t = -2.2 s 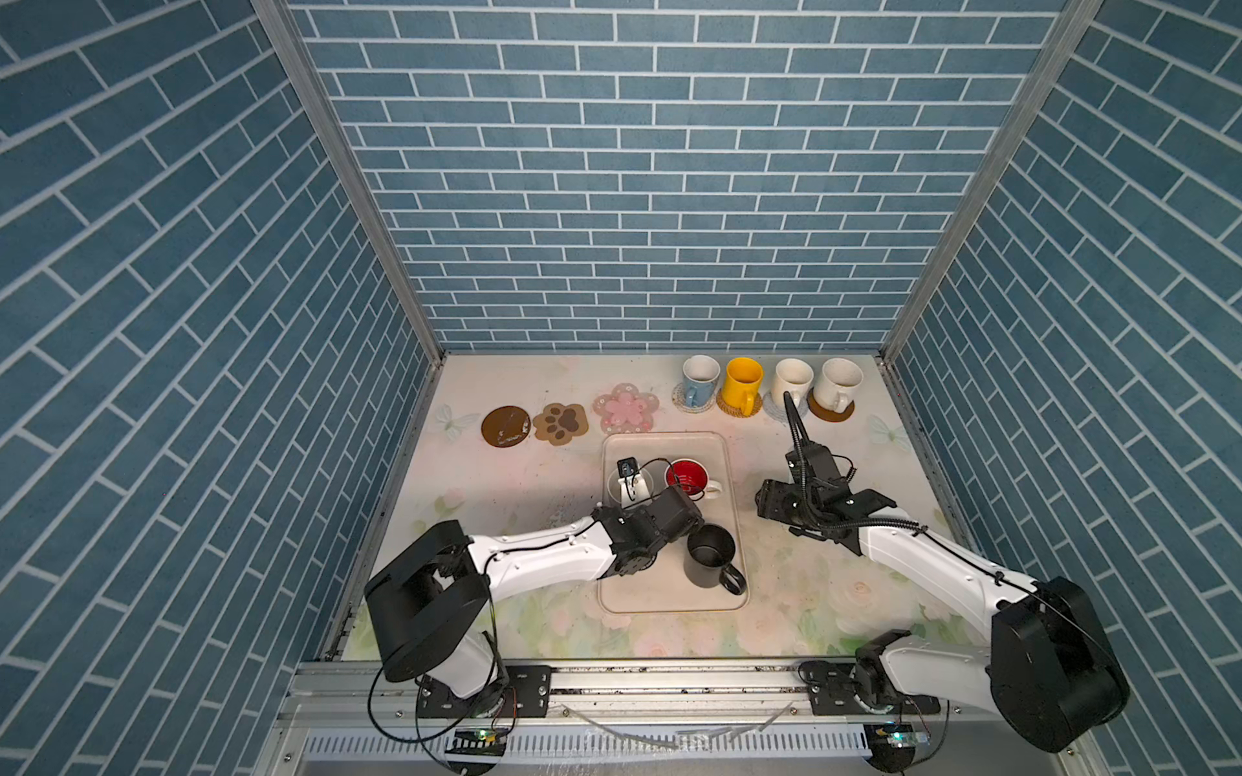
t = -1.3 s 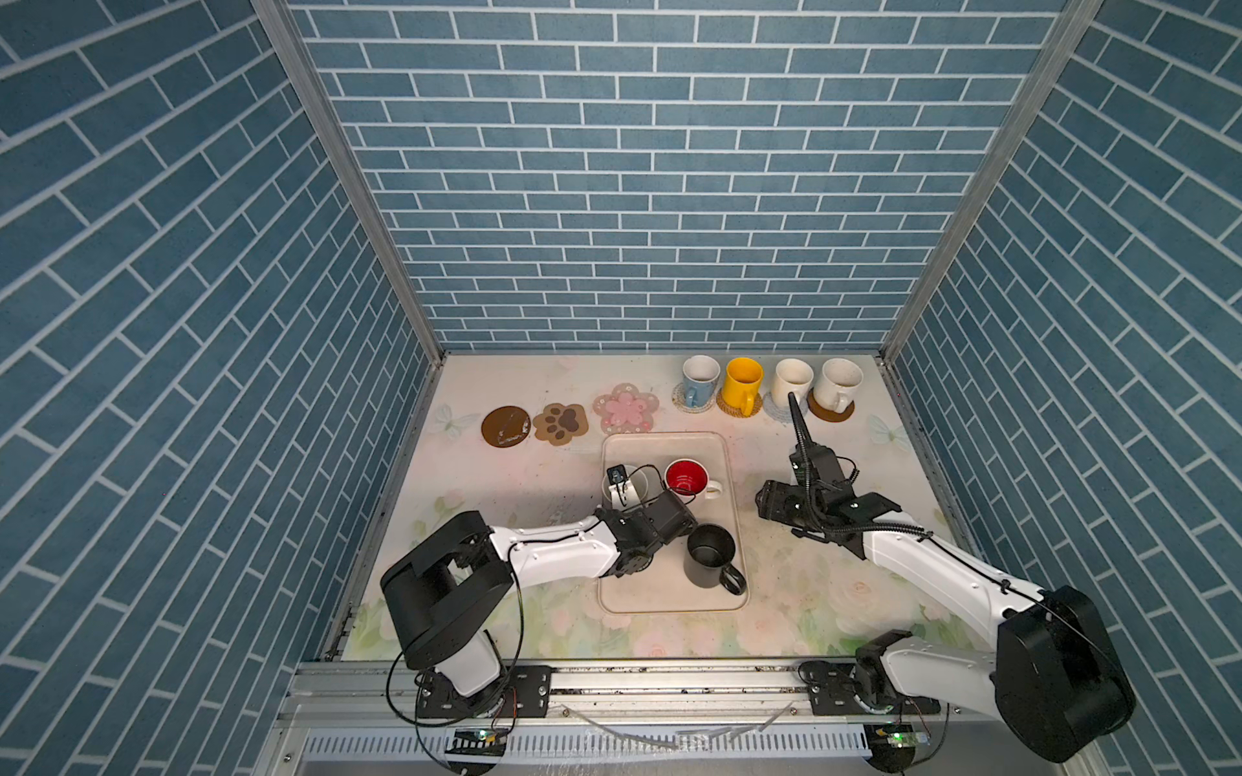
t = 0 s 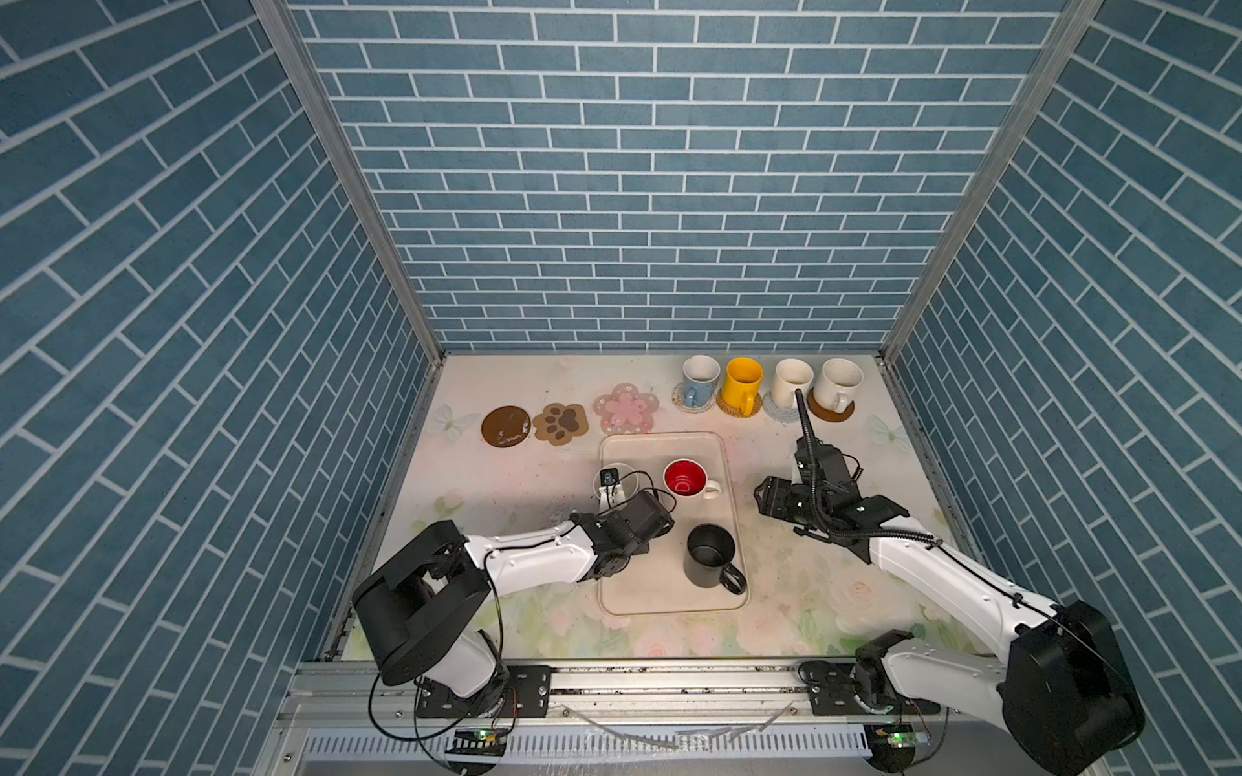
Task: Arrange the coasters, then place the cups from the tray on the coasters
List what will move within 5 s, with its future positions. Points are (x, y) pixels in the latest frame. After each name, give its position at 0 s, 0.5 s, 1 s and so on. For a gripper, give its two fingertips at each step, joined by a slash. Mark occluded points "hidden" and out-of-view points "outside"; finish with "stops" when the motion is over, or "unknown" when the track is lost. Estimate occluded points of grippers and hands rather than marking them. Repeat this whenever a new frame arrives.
robot's left gripper: (618, 527)/(625, 526) (618, 515)/(625, 516) (607, 473)/(614, 474) (624, 424)/(630, 424) (618, 416)/(624, 415) (619, 414)/(625, 414) (614, 417)/(630, 416) (594, 421)/(633, 420) (573, 422)/(619, 416) (571, 469)/(619, 466) (552, 500)/(601, 498)
robot's right gripper: (757, 492)/(784, 500) (755, 488)/(782, 495) (750, 481)/(777, 486) (742, 467)/(769, 469) (741, 468)/(767, 469) (742, 470)/(768, 470) (743, 468)/(769, 469) (742, 467)/(768, 468) (730, 484)/(754, 484) (725, 504)/(750, 501) (710, 509)/(734, 500)

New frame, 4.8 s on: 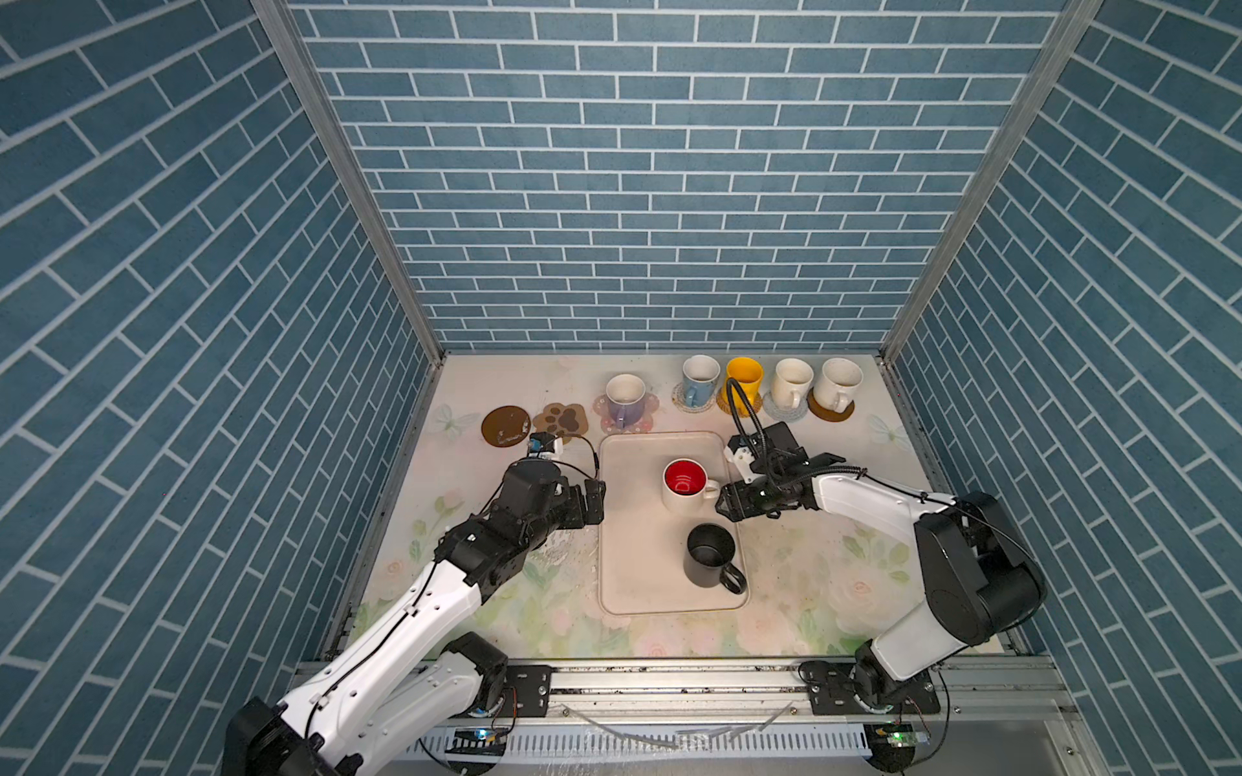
white mug with red interior: (687, 485) (687, 485) (684, 485) (676, 483) (675, 481) (660, 471) (640, 462) (631, 468) stops
robot's left gripper: (556, 489)/(604, 487) (548, 507)/(597, 505) (546, 511)/(596, 510) (544, 509)/(594, 509) (539, 502)/(591, 503) (531, 500)/(584, 501) (527, 505)/(580, 505) (525, 506)/(578, 506) (520, 511)/(574, 511) (523, 512)/(576, 512) (553, 509)/(602, 511)
robot's right gripper: (717, 510)/(742, 503) (707, 513)/(729, 500) (697, 507)/(714, 493) (688, 510)/(698, 500) (687, 506)/(691, 502) (673, 495)/(677, 491) (647, 486)/(652, 483) (633, 494)/(645, 488) (615, 504)/(629, 497) (616, 497)/(632, 490) (680, 478)/(698, 474)

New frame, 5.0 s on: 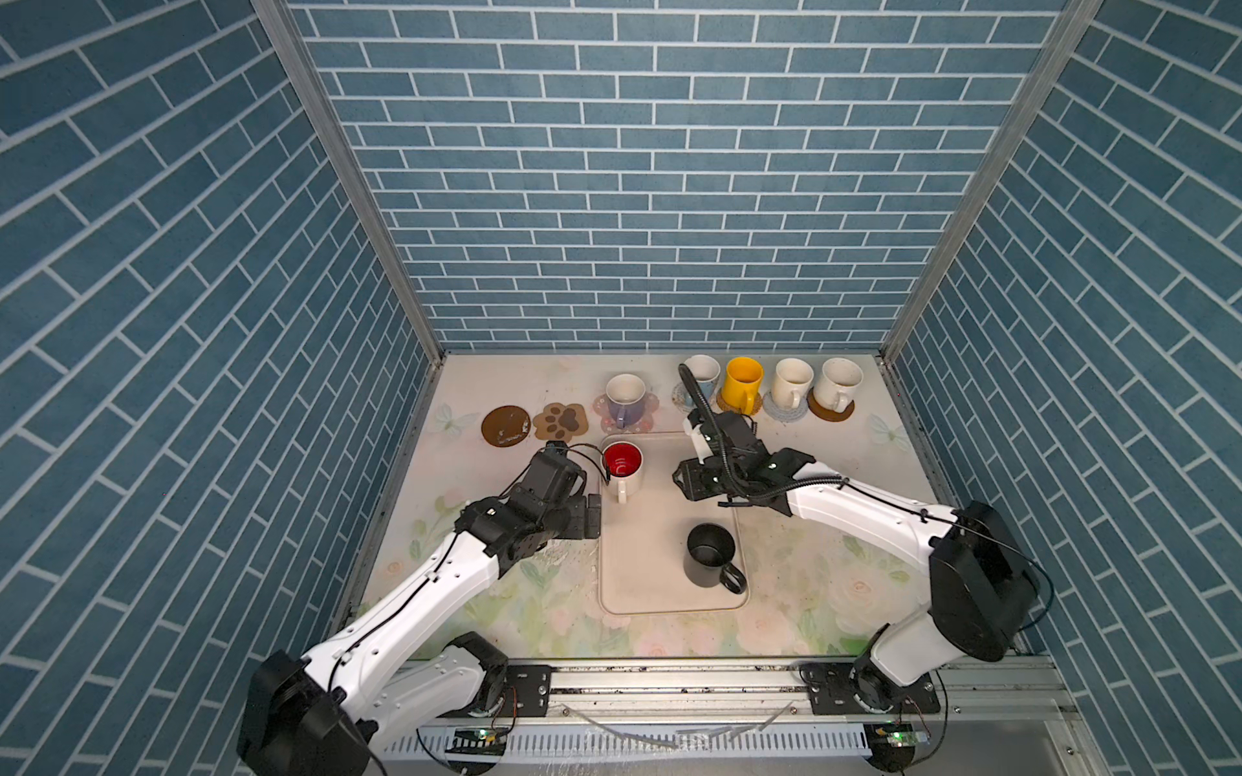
robot's left gripper: (550, 509)/(599, 511) (582, 499)/(628, 500) (601, 494)/(639, 494) (611, 494)/(625, 494) (608, 494)/(615, 494) (578, 474)/(585, 474) (553, 457)/(561, 457) (556, 433)/(563, 432) (554, 426)/(561, 425) (554, 426)/(565, 424) (537, 431)/(576, 423)
robot's right gripper: (674, 478)/(692, 474) (730, 482)/(753, 481) (756, 483)/(781, 485) (760, 481)/(785, 484) (756, 484)/(782, 487) (753, 487)/(785, 490) (750, 488)/(781, 491) (747, 492)/(779, 495) stops

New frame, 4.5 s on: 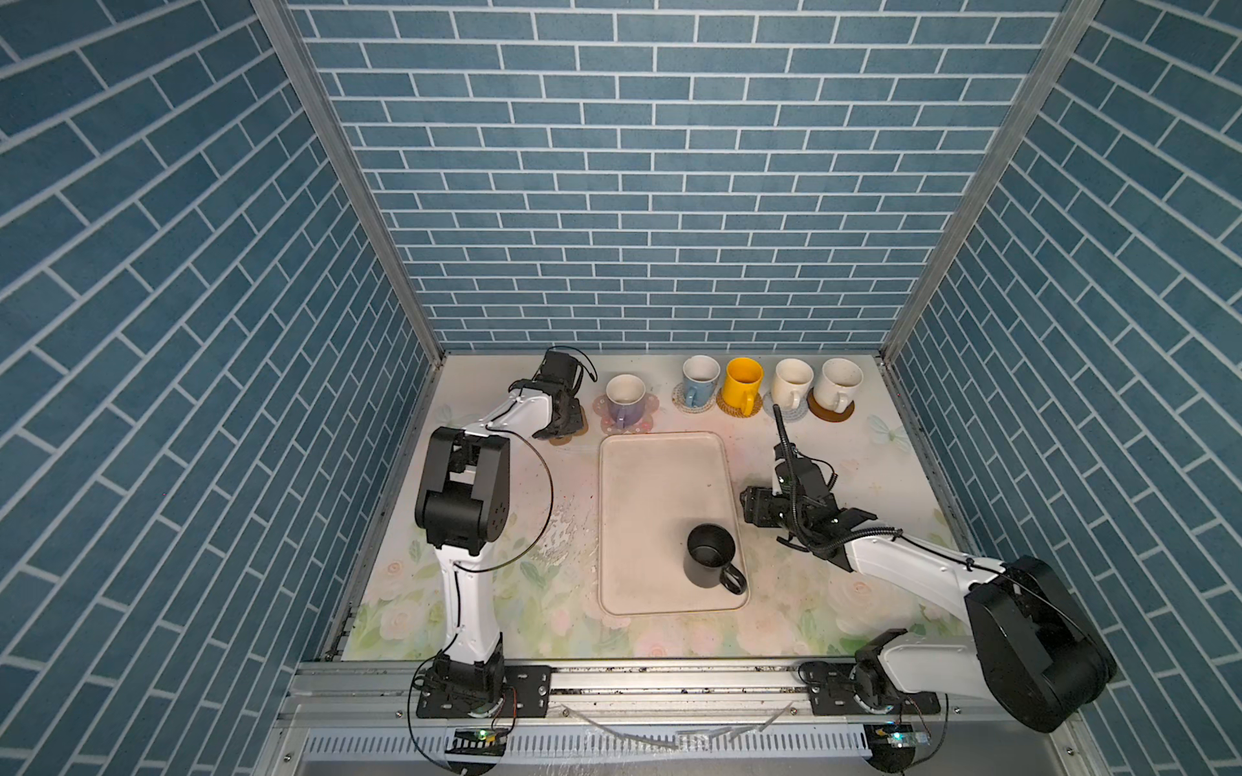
black mug: (712, 557) (712, 557) (712, 557) (712, 557) (695, 559) (668, 549) (666, 551) (664, 550) (662, 549) (660, 545) (656, 534)
beige rectangular tray: (670, 522) (670, 522) (670, 522) (670, 522) (670, 522) (639, 518) (637, 518) (637, 517) (637, 516) (644, 516) (655, 522)
robot's left gripper: (554, 426)/(565, 424) (537, 431)/(576, 423) (531, 434)/(578, 424) (558, 473)/(607, 469) (546, 484)/(595, 480) (543, 496)/(592, 492) (543, 517)/(582, 513) (556, 525)/(574, 524) (574, 513)/(576, 513) (581, 514)/(583, 513) (581, 527)/(602, 525)
robot's right gripper: (742, 496)/(773, 498) (741, 495)/(771, 497) (749, 512)/(779, 514) (735, 546)/(763, 544) (714, 574)/(741, 570) (688, 557)/(713, 555) (691, 551)/(715, 546) (688, 558)/(711, 552) (682, 564)/(704, 558) (675, 565)/(696, 559) (668, 558)/(690, 552)

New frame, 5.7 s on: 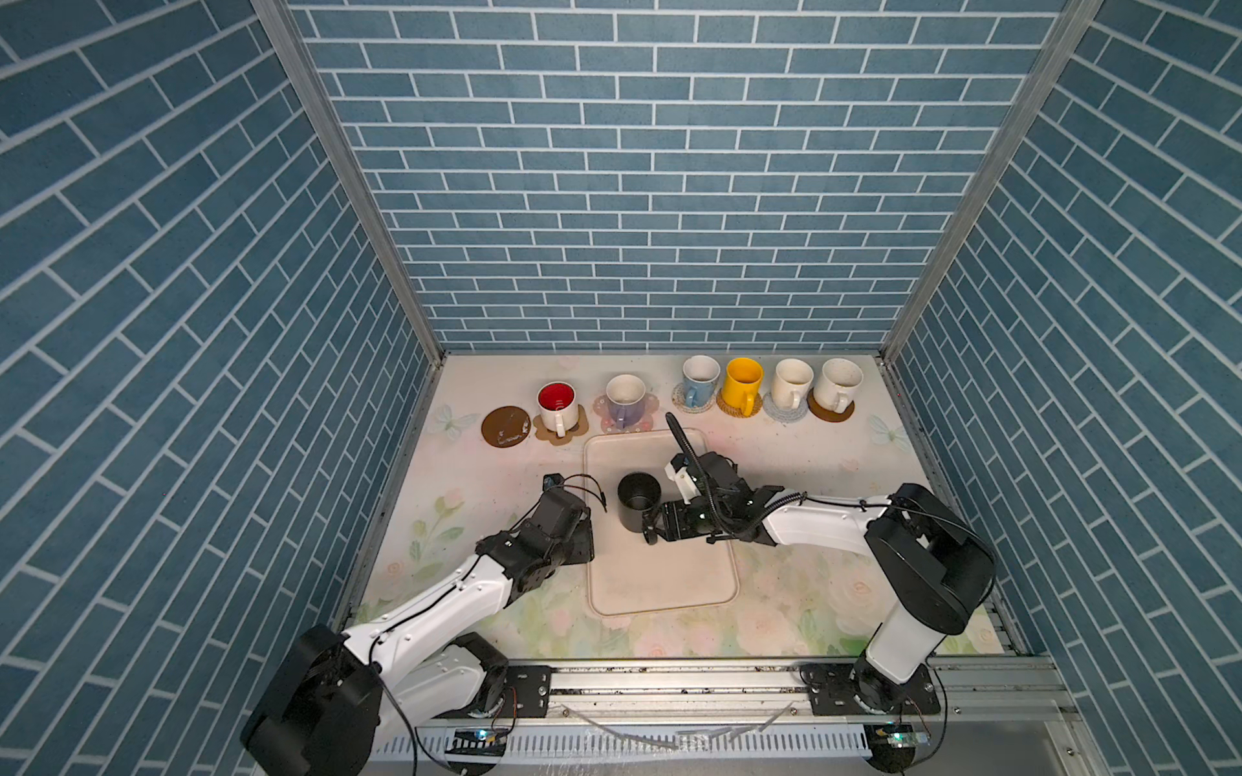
black mug: (639, 504) (633, 493) (633, 491) (632, 491) (631, 491) (629, 491) (624, 489) (610, 485) hidden hidden hidden
robot's left gripper: (560, 537)/(591, 534) (565, 535)/(595, 535) (606, 519)/(641, 523) (625, 505)/(657, 509) (619, 509)/(634, 511) (612, 510)/(630, 512) (617, 513)/(624, 514) (598, 498)/(606, 498) (542, 474)/(550, 472) (524, 439)/(532, 437) (511, 428)/(518, 426)
robot's right gripper: (649, 525)/(672, 521) (645, 509)/(669, 506) (699, 501)/(724, 502) (727, 508)/(754, 509) (730, 509)/(757, 510) (729, 513)/(756, 514) (729, 513)/(756, 514) (728, 507)/(759, 508) (729, 498)/(763, 499) (724, 459)/(758, 463) (718, 448)/(751, 452)

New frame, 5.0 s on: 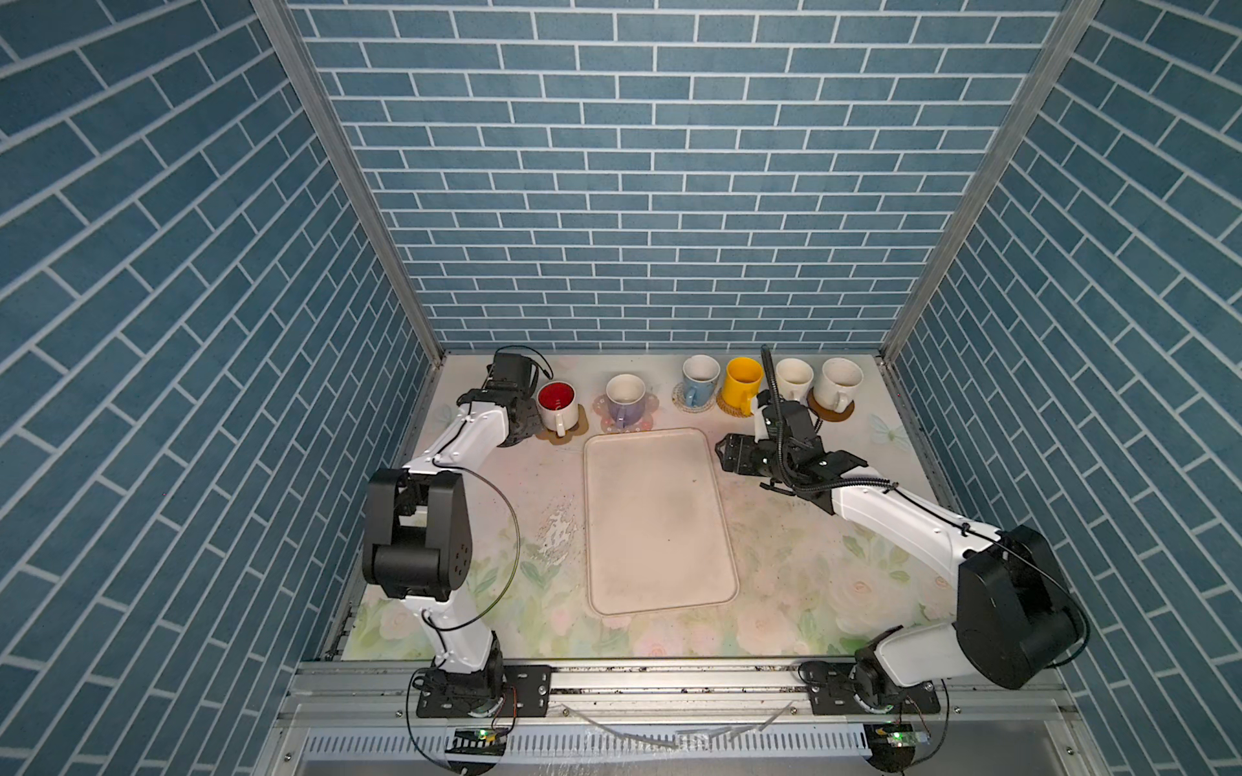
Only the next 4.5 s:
robot's left gripper: (510, 428)/(517, 426) (503, 430)/(510, 427) (503, 431)/(510, 429) (493, 429)/(519, 420) (471, 413)/(517, 396) (466, 451)/(514, 432) (466, 481)/(516, 469) (472, 468)/(520, 459) (466, 454)/(514, 447) (475, 472)/(523, 468)
robot's right gripper: (718, 447)/(750, 451) (717, 442)/(749, 446) (718, 442)/(750, 446) (719, 442)/(750, 446) (731, 426)/(765, 430) (771, 450)/(818, 457) (803, 463)/(854, 473) (850, 450)/(901, 468) (858, 434)/(907, 452) (848, 454)/(896, 468)

